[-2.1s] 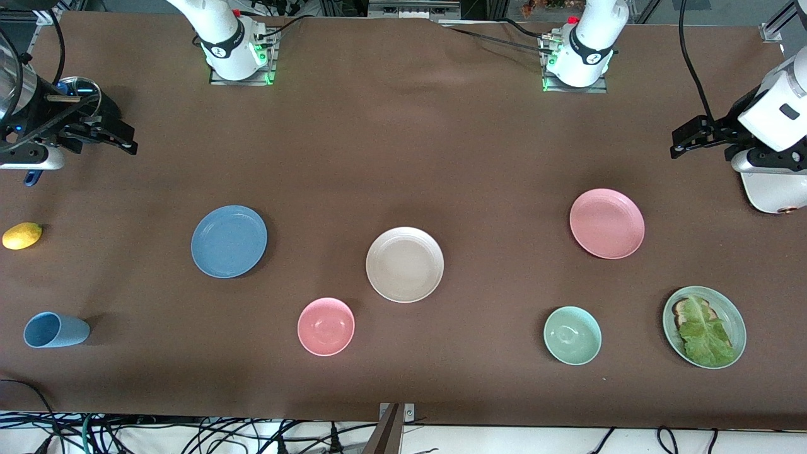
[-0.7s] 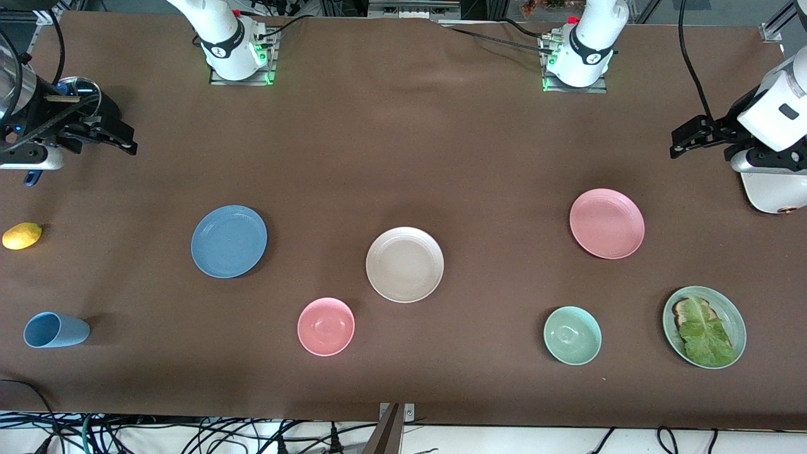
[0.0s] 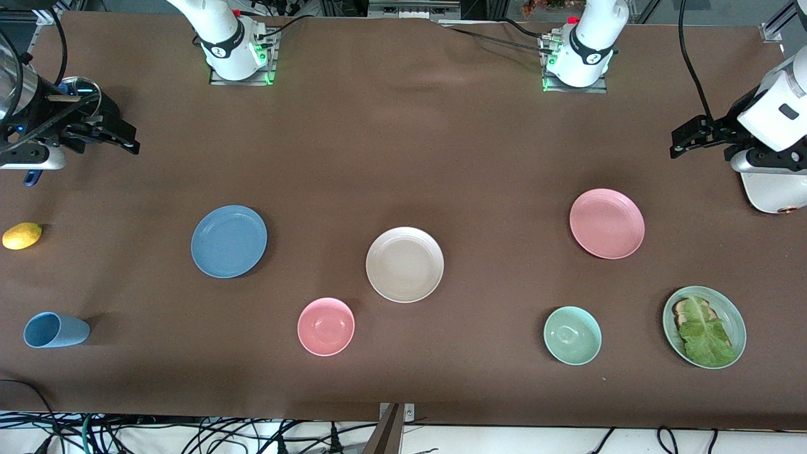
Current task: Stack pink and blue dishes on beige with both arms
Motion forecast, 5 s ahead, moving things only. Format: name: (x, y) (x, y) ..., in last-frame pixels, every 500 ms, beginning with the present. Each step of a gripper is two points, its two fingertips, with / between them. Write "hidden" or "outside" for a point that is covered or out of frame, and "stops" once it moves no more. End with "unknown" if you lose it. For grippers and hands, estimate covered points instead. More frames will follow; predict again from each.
robot's left gripper: (673, 153)/(724, 155) (673, 153)/(724, 155) (673, 153)/(724, 155) (673, 153)/(723, 155) (670, 156)/(720, 158) (675, 180)/(718, 177) (664, 211)/(701, 206) (640, 219)/(674, 216) (630, 216)/(661, 212) (623, 211)/(648, 208) (632, 213)/(637, 212)
robot's right gripper: (85, 149)/(135, 150) (87, 148)/(136, 149) (95, 149)/(145, 148) (96, 148)/(146, 148) (95, 148)/(145, 148) (95, 148)/(145, 148) (94, 149)/(144, 148) (83, 149)/(132, 150) (76, 148)/(126, 150) (91, 151)/(139, 153) (124, 190)/(168, 191)

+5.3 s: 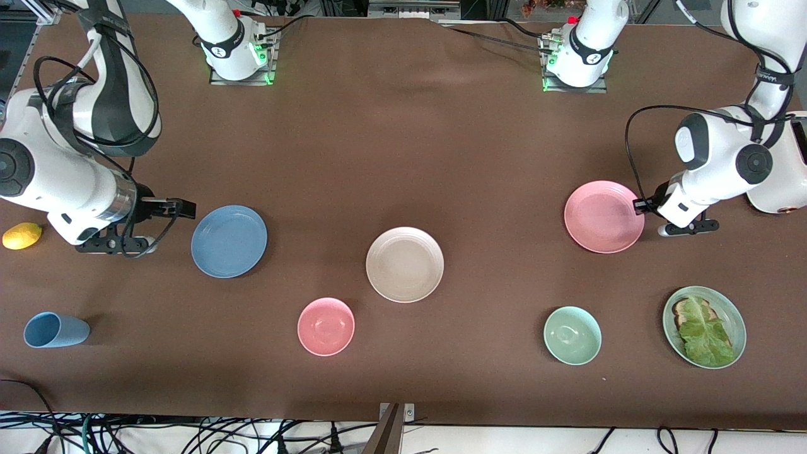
pink plate: (604, 217) (546, 227) (487, 237) (432, 248) (423, 254) (413, 260) (405, 265) stops
blue plate: (230, 241) (230, 241) (230, 241) (230, 241) (230, 241) (230, 241) (230, 241) (230, 241) (228, 239) (226, 246) (252, 249)
robot's left gripper: (636, 212)/(639, 212) (622, 214)/(624, 214) (542, 216)/(544, 215) (465, 233)/(467, 232) (440, 242)/(442, 242) (440, 244)/(444, 243) (434, 248)/(459, 239) (460, 254)/(491, 241) (514, 257)/(547, 247) (580, 239)/(614, 235) (632, 220)/(668, 217)
robot's right gripper: (150, 214)/(190, 214) (160, 225)/(199, 223) (141, 243)/(179, 240) (157, 248)/(192, 245) (161, 248)/(194, 245) (168, 243)/(198, 241) (174, 241)/(199, 240) (183, 240)/(197, 239) (190, 240)/(191, 240) (186, 246)/(187, 246) (206, 256)/(207, 256)

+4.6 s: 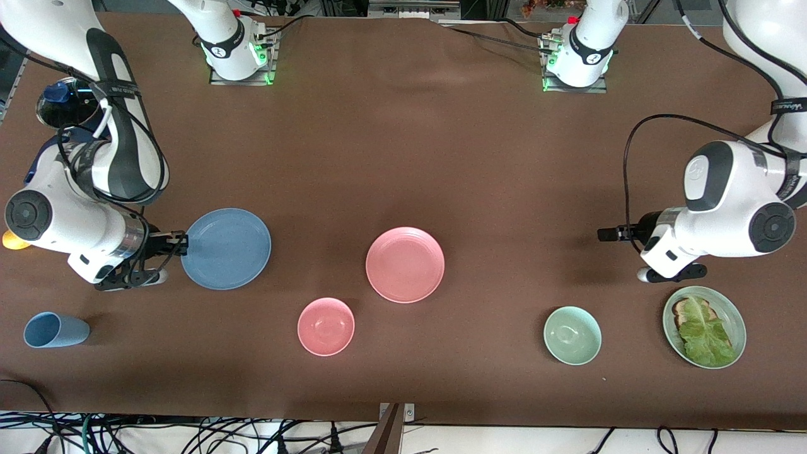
blue plate: (226, 248) (270, 248) (330, 244) (379, 247) (400, 257) (405, 259) stops
robot's left gripper: (601, 233)/(637, 230) (643, 216)/(680, 214) (680, 200)/(722, 201) (688, 177)/(737, 180) (674, 163)/(724, 169) (684, 157)/(735, 163) (683, 158)/(734, 163) (682, 166)/(733, 172) stops
robot's right gripper: (181, 252)/(183, 252) (221, 255)/(223, 255) (282, 241)/(284, 241) (339, 242)/(340, 242) (365, 246)/(366, 246) (368, 247)/(370, 247) (365, 251)/(367, 251) (348, 258)/(368, 262) (293, 245)/(329, 252) (176, 209)/(217, 211) (114, 169)/(159, 170)

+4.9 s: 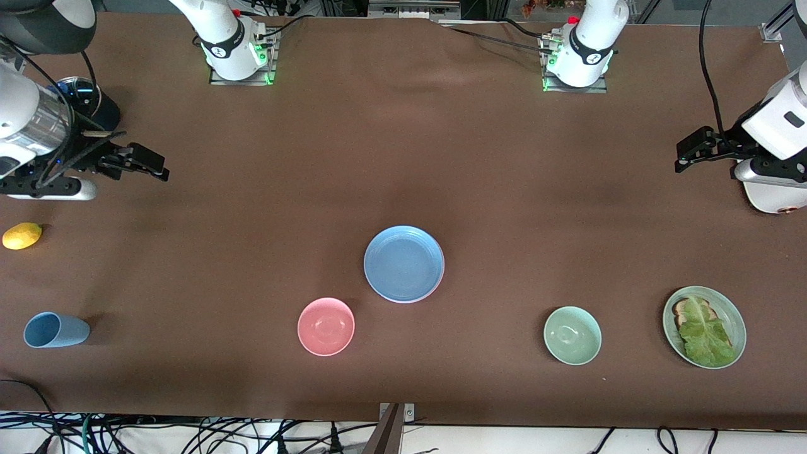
robot's right gripper: (122, 176)/(165, 178) (93, 161)/(140, 163) (95, 163)/(144, 164) (92, 153)/(142, 154) (78, 143)/(130, 144) stops

